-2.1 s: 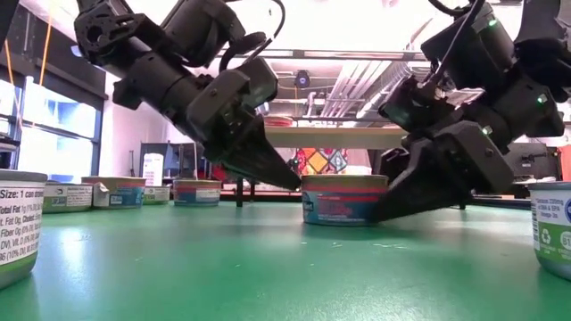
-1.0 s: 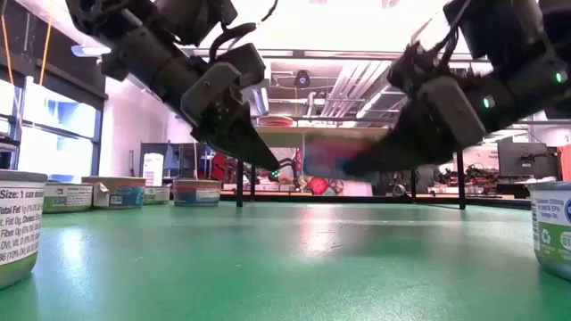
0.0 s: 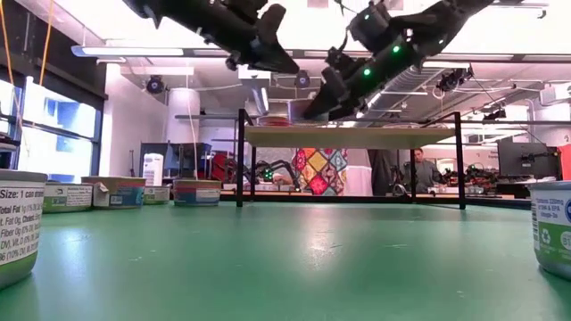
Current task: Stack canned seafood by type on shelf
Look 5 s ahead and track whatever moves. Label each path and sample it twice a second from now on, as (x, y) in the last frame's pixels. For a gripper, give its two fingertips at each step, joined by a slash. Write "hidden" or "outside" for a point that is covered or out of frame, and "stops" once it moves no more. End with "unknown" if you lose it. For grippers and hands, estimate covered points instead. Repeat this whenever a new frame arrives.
pink and blue salmon can: (306, 112) (309, 117) (312, 118) (315, 118) (316, 119) (316, 119) (316, 119) (312, 121) stops
robot's left gripper: (298, 69)/(298, 69) (303, 90)/(303, 90) (302, 111)/(302, 111) (300, 110)/(300, 110) (291, 76)/(291, 76) (282, 92)/(282, 92) (285, 89)/(285, 89) (286, 89)/(286, 89) (282, 94)/(282, 94) (282, 93)/(282, 93) (267, 67)/(267, 67)
robot's right gripper: (305, 117)/(318, 121) (305, 126)/(319, 132) (311, 114)/(326, 121) (327, 121)/(343, 125) (336, 123)/(354, 125) (329, 100)/(336, 108) (320, 107)/(324, 112) (327, 118)/(335, 121) (317, 104)/(325, 109) (314, 122)/(324, 123) (332, 85)/(338, 88)

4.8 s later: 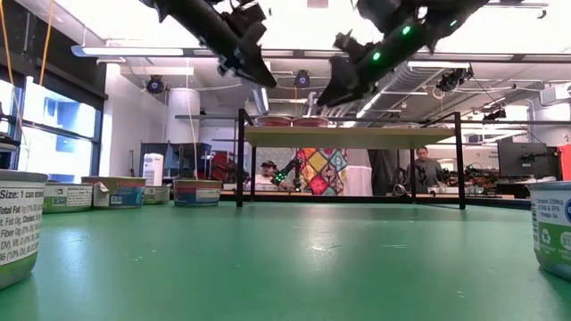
green Bumble Bee tuna can: (564, 230) (564, 230) (564, 230) (540, 229) (457, 222) (385, 213) (385, 213) (380, 213) (372, 210) (367, 206) (366, 206)
robot's left gripper: (275, 83)/(275, 83) (252, 58)/(252, 58) (232, 20)/(232, 20) (261, 31)/(261, 31) (286, 88)/(286, 88) (285, 86)/(285, 86) (285, 92)/(285, 92) (288, 180)/(288, 180) (315, 222)/(315, 222) (296, 213)/(296, 213) (287, 194)/(287, 194)
robot's right gripper: (317, 104)/(326, 106) (382, 50)/(376, 60) outside/(443, 7) outside (421, 204)/(396, 186) (431, 83)/(412, 95) (483, 132)/(461, 140) (458, 214)/(431, 219) (385, 231)/(372, 220) (373, 207)/(382, 208) (394, 233)/(397, 233)

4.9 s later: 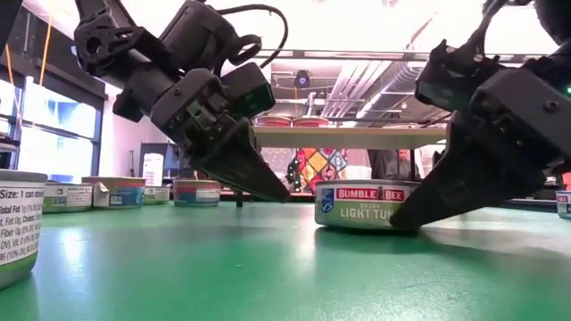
green Bumble Bee tuna can: (369, 205) (353, 210) (343, 210) (363, 155) (375, 122) (375, 121) (375, 119) (372, 119) (367, 118) stops
robot's left gripper: (285, 197)/(285, 197) (284, 193)/(284, 193) (291, 188)/(291, 188) (275, 186)/(275, 186) (282, 154)/(282, 154) (346, 74)/(346, 74) (348, 69)/(348, 69) (362, 96)/(362, 96) (354, 117)/(354, 117) (358, 114)/(358, 114) (319, 78)/(319, 78)
robot's right gripper: (396, 230)/(399, 230) (378, 228)/(372, 219) (337, 210)/(346, 206) (358, 188)/(375, 190) (369, 76)/(389, 91) (368, 101)/(388, 104) (367, 113)/(386, 118) (368, 116)/(385, 121) (365, 112)/(378, 114) (366, 94)/(382, 99) (358, 92)/(370, 101)

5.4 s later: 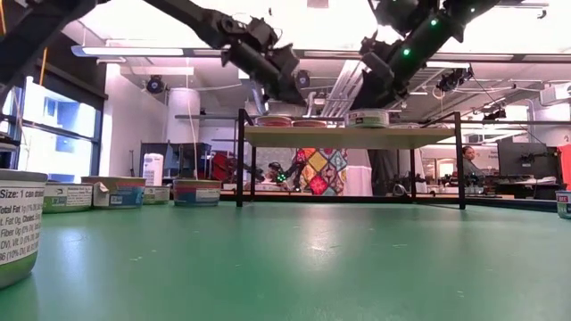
robot's left gripper: (306, 105)/(306, 105) (306, 119)/(306, 119) (308, 121)/(308, 121) (313, 95)/(313, 95) (301, 64)/(301, 64) (282, 43)/(282, 43) (279, 46)/(279, 46) (282, 50)/(282, 50) (255, 48)/(255, 48) (219, 73)/(219, 73) (214, 46)/(214, 46)
robot's right gripper: (353, 114)/(361, 117) (356, 117)/(364, 120) (358, 119)/(366, 121) (357, 119)/(365, 120) (358, 112)/(366, 114) (357, 125)/(365, 126) (357, 114)/(367, 114) (394, 79)/(398, 82) outside outside outside

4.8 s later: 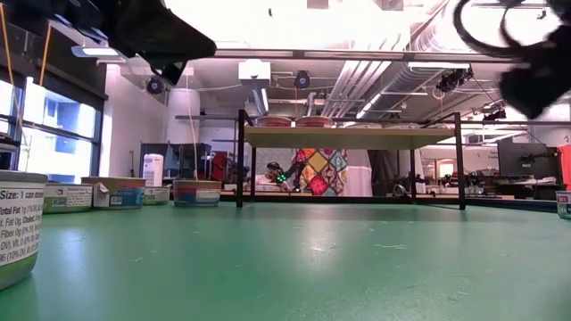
pink and blue salmon can: hidden (486, 204) (425, 202) (425, 202) (390, 201) (370, 157) (356, 103) (295, 75) (269, 110) (273, 115) (270, 116)
robot's left gripper: (214, 47)/(214, 47) (214, 45)/(214, 45) (221, 49)/(221, 49) (234, 79)/(234, 79) (286, 166)/(286, 166) (322, 191)/(322, 191) (247, 143)/(247, 143) (249, 34)/(249, 34) (264, 86)/(264, 86) (267, 118)/(267, 118) (261, 124)/(261, 124)
robot's right gripper: outside (408, 145)/(414, 153) (512, 113)/(503, 121) (518, 235)/(472, 207) (408, 198)/(400, 192) (350, 226)/(360, 219) (343, 116)/(358, 129) (282, 83)/(300, 92) (258, 115)/(278, 121) (263, 124)/(283, 130) (280, 127)/(298, 132)

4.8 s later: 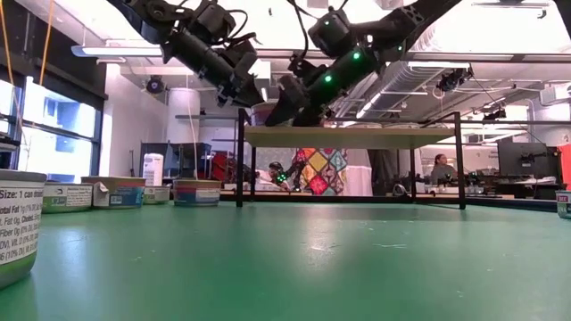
pink and blue salmon can: hidden hidden hidden hidden hidden hidden hidden (506, 204) (456, 204) (438, 204) (401, 202)
robot's left gripper: (264, 122)/(264, 122) (261, 122)/(261, 122) (261, 92)/(261, 92) (260, 61)/(260, 61) (225, 93)/(225, 93) (218, 103)/(218, 103) (219, 99)/(219, 99) (221, 93)/(221, 93) (217, 91)/(217, 91) (245, 103)/(245, 103) (329, 160)/(329, 160)
robot's right gripper: (268, 126)/(287, 132) (295, 121)/(313, 123) (314, 90)/(330, 89) (373, 58)/(382, 67) outside outside outside (427, 98)/(427, 98) (527, 123)/(512, 124) (493, 215)/(474, 208) (409, 197)/(401, 195)

